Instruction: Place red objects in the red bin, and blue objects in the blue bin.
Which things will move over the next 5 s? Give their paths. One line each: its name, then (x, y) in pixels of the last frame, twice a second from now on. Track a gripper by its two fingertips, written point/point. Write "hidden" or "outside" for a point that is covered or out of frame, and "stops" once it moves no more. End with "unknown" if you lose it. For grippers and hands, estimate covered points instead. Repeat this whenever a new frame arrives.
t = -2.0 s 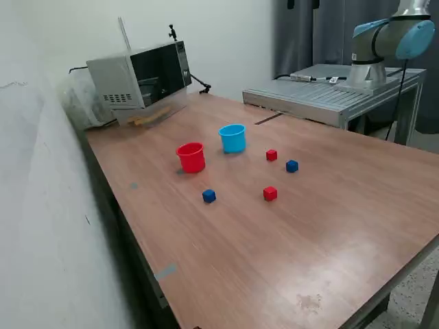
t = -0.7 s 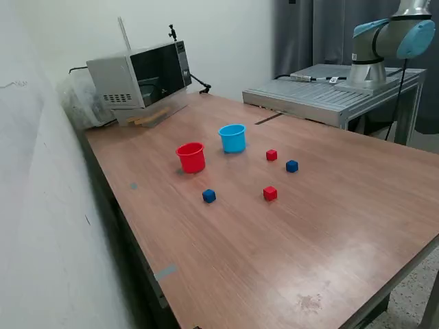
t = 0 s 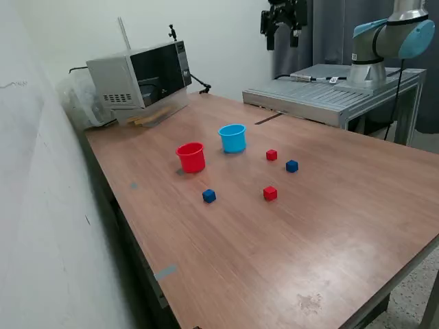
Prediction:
red cube: (272, 155) (272, 155) (272, 155) (272, 155) (272, 155) (272, 155) (272, 155) (270, 154) (270, 154) (258, 130) (226, 111)
gripper: (272, 48)/(294, 45) (264, 103)/(284, 106) (268, 126)/(287, 130) (273, 134)/(292, 138) (272, 143)/(293, 147) (265, 148)/(286, 152) (261, 149)/(281, 153) (269, 154)/(269, 154) (270, 153)/(270, 153) (260, 128)/(260, 128) (225, 108)/(225, 108)

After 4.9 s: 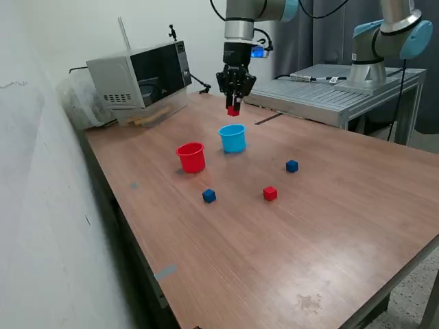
red cube: (233, 110) (200, 114) (188, 121) (182, 129) hidden hidden hidden hidden hidden hidden hidden
gripper: (233, 110)/(233, 110) (199, 113)/(199, 113) (183, 122)/(183, 122) (180, 124)/(180, 124) (178, 115)/(190, 123) (220, 92)/(242, 98) (266, 92)/(294, 96) (265, 126)/(290, 134) (269, 167)/(291, 180) (276, 184)/(300, 198) (263, 184)/(285, 198)

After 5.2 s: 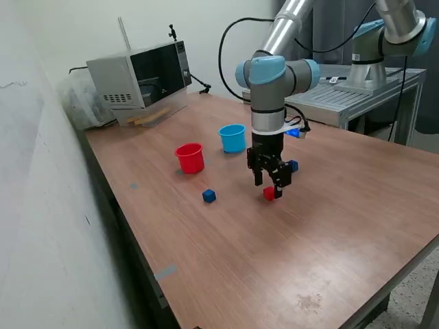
red cube: (270, 193) (259, 170) (247, 146) (217, 123) (193, 124) (191, 133) hidden hidden hidden hidden hidden
gripper: (259, 183)/(281, 197) (269, 193)/(269, 193) (260, 166)/(260, 166) (213, 116)/(213, 116) (191, 126)/(191, 126) (192, 138)/(192, 138) (194, 142)/(194, 142) (189, 123)/(199, 132) (220, 78)/(237, 83) (271, 101)/(295, 106) (265, 134)/(289, 140)

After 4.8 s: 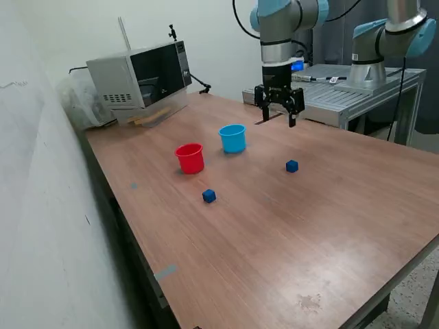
blue cube: (292, 166) (292, 166) (292, 166) (293, 166) (295, 167) (296, 168) (289, 167) (285, 166) (281, 165) stops
gripper: (268, 121)/(292, 127) (268, 147)/(292, 154) (276, 154)/(300, 160) (281, 155)/(305, 162) (287, 157)/(312, 163) (300, 165)/(300, 165) (299, 165)/(299, 165) (299, 165)/(299, 165) (287, 158)/(312, 163) (289, 153)/(315, 159) (283, 152)/(309, 157)

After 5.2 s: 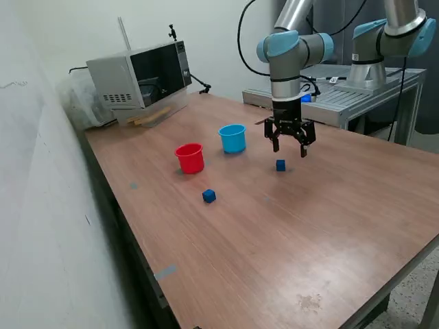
blue cube: (281, 165) (281, 165) (281, 165) (281, 165) (281, 165) (282, 165) (288, 165) (283, 154) (266, 125) (237, 114) (234, 120)
gripper: (279, 151)/(305, 156) (273, 153)/(299, 157) (275, 155)/(302, 159) (276, 158)/(303, 161) (276, 158)/(304, 161) (277, 161)/(304, 164) (290, 167)/(290, 167) (287, 156)/(287, 156) (267, 124)/(267, 124) (238, 115)/(238, 115) (233, 122)/(233, 122)

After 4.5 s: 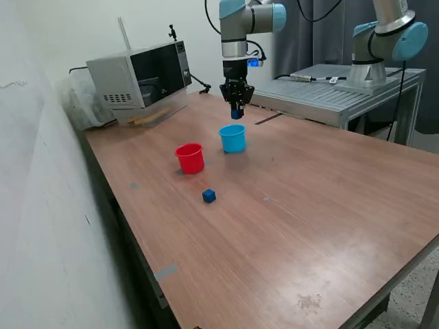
blue cube: (237, 114) (234, 120) (230, 127) hidden hidden hidden hidden hidden hidden hidden hidden
gripper: (238, 115)/(238, 115) (233, 122)/(233, 122) (232, 124)/(232, 124) (222, 117)/(238, 121) (221, 86)/(239, 90) (239, 29)/(264, 29) (234, 30)/(266, 29) (218, 114)/(248, 119) (217, 159)/(244, 167) (216, 176)/(241, 185) (207, 182)/(229, 193)

